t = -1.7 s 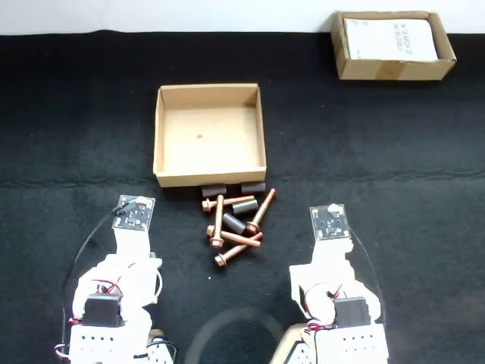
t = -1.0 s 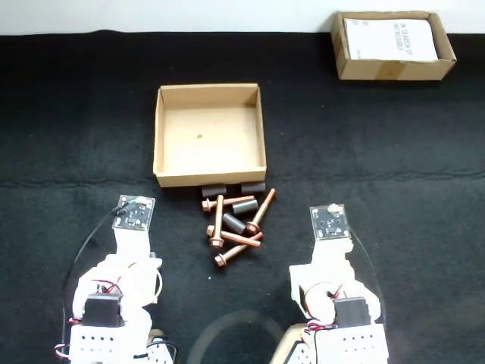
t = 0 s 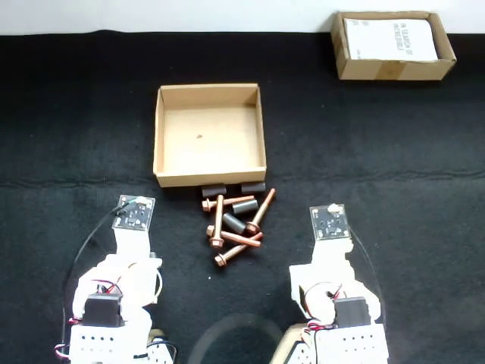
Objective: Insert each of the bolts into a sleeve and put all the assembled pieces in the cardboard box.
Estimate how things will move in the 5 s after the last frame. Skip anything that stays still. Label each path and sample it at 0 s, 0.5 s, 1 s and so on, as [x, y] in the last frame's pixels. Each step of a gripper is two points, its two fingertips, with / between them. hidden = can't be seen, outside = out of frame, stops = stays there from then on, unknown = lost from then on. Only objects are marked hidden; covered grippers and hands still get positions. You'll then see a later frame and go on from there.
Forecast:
left gripper: [136, 253]/[141, 254] [134, 243]/[139, 244] [124, 239]/[129, 240] [106, 234]/[112, 234] [76, 213]/[82, 212] [60, 219]/[66, 218] [59, 237]/[65, 235] [53, 245]/[59, 243] [36, 251]/[41, 248] [9, 271]/[13, 266] outside
right gripper: [319, 259]/[324, 258] [319, 259]/[324, 258] [319, 259]/[324, 258] [319, 259]/[324, 258] [319, 259]/[324, 258] [311, 260]/[317, 259] [297, 245]/[303, 243] [260, 235]/[265, 231] [186, 266]/[190, 259] [153, 270]/[159, 259] [146, 259]/[157, 241]

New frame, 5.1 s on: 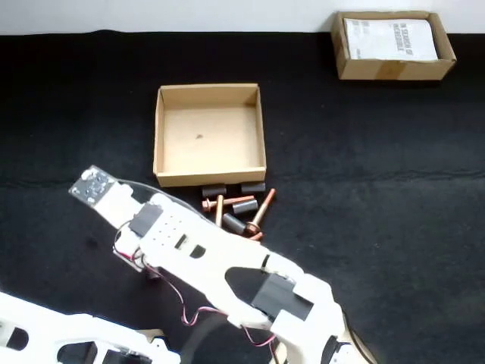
black sleeve: [153, 266] [153, 266] [166, 274] [167, 275] [167, 275] hidden hidden hidden hidden hidden hidden
right gripper: [144, 256]/[157, 237] [151, 266]/[167, 244] [149, 271]/[170, 244] [144, 260]/[164, 234] [164, 262]/[171, 231] [156, 267]/[175, 246] [147, 272]/[179, 261] [145, 271]/[181, 267] [147, 268]/[181, 266] [153, 278]/[180, 278] [149, 275]/[164, 271]

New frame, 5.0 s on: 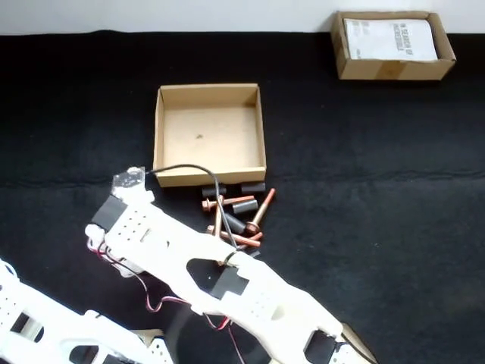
black sleeve: hidden hidden hidden hidden [287, 197] [326, 207] [350, 214] [351, 218] [352, 221] [352, 220] [346, 216]
left gripper: outside [6, 293]/[10, 288] [46, 268]/[51, 264] [87, 243]/[92, 241] [127, 218]/[133, 217] [162, 215]/[168, 215] [194, 216]/[201, 217] [223, 225]/[231, 227] [236, 232]/[245, 235] [189, 233]/[197, 234] [205, 243]/[214, 245]
right gripper: [149, 275]/[164, 271] [129, 195]/[145, 192] [178, 196]/[196, 192] [228, 197]/[246, 193] [277, 198]/[297, 193] [315, 204]/[335, 208] [338, 209]/[358, 218] [339, 213]/[359, 221] [339, 216]/[360, 224] [339, 216]/[360, 224] [333, 212]/[355, 221]

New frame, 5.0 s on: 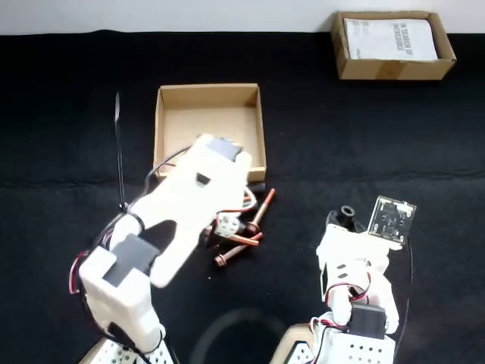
copper bolt: [217, 222] [219, 220] [234, 219] [224, 222] [221, 222] [221, 222] [221, 225] [222, 228] [222, 225] hidden hidden
copper bolt: [232, 237] [233, 235] [234, 233] [235, 233] [235, 233] [235, 233] [235, 232] [236, 231] [237, 231] stops
black sleeve: [233, 223] [235, 223] [245, 227] [247, 227] stops
left gripper: [205, 243]/[214, 245] [205, 226]/[223, 227] [207, 217]/[235, 218] [216, 212]/[255, 209] [213, 223]/[243, 221] [207, 239]/[222, 239] [203, 244]/[211, 246] [202, 236]/[211, 237] [202, 236]/[211, 237] [205, 246]/[213, 248] [191, 223]/[200, 222]

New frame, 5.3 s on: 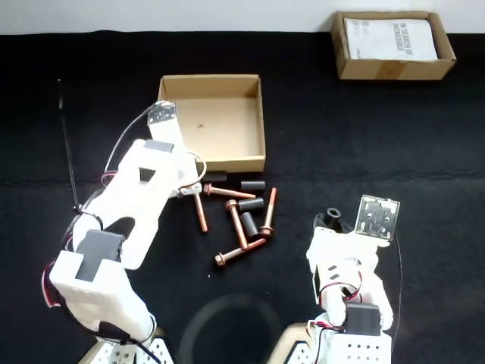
black sleeve: [333, 218] [333, 218] [333, 218] [333, 218] [332, 218] [334, 206] [336, 196] [326, 204] [307, 192] [284, 192] [286, 192]
copper bolt: [199, 207] [199, 207] [199, 207] [199, 207] [199, 206] [183, 212] [170, 182] [162, 187] [187, 178] [247, 187] [270, 164]
left gripper: [176, 195]/[185, 193] [182, 213]/[189, 212] [180, 215]/[194, 211] [178, 217]/[199, 210] [186, 201]/[198, 197] [176, 202]/[186, 200] [164, 180]/[177, 180] [155, 186]/[171, 187] [179, 172]/[196, 175] [238, 177]/[256, 186] [262, 154]/[279, 162]
right gripper: [321, 215]/[341, 221] [321, 215]/[341, 221] [321, 215]/[341, 221] [321, 215]/[341, 221] [320, 215]/[340, 221] [322, 202]/[343, 209] [322, 192]/[347, 196] [313, 200]/[336, 202] [295, 190]/[317, 191] [273, 190]/[294, 189] [274, 190]/[294, 188]

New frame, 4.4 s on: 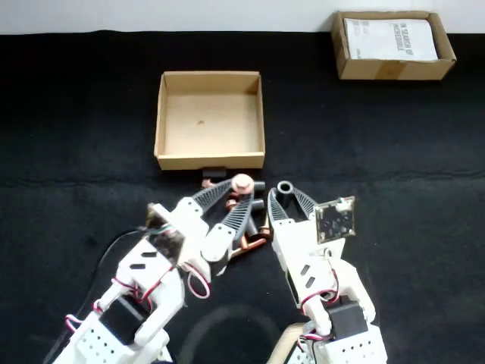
black sleeve: [284, 192] [285, 192] [286, 193] hidden [287, 193] [286, 193] [286, 193] [297, 196] [295, 174] hidden hidden
copper bolt: [242, 192] [265, 169] [288, 146] [296, 151] [292, 155] [287, 155] [286, 179] [297, 192] [295, 172] hidden hidden
left gripper: [233, 182]/[251, 191] [257, 158]/[274, 167] [280, 135]/[298, 143] [289, 141]/[306, 149] [285, 147]/[302, 155] [281, 147]/[297, 154] [279, 170]/[296, 178] [262, 199]/[287, 221] [157, 182]/[170, 190] [100, 179]/[107, 179] [90, 193]/[96, 193]
right gripper: [273, 190]/[294, 189] [274, 190]/[294, 188] [275, 190]/[294, 187] [276, 190]/[296, 189] [276, 190]/[296, 190] [275, 190]/[294, 190] [275, 192]/[295, 191] [285, 193]/[307, 193] [282, 171]/[305, 170] [266, 158]/[284, 152] [244, 152]/[252, 141]

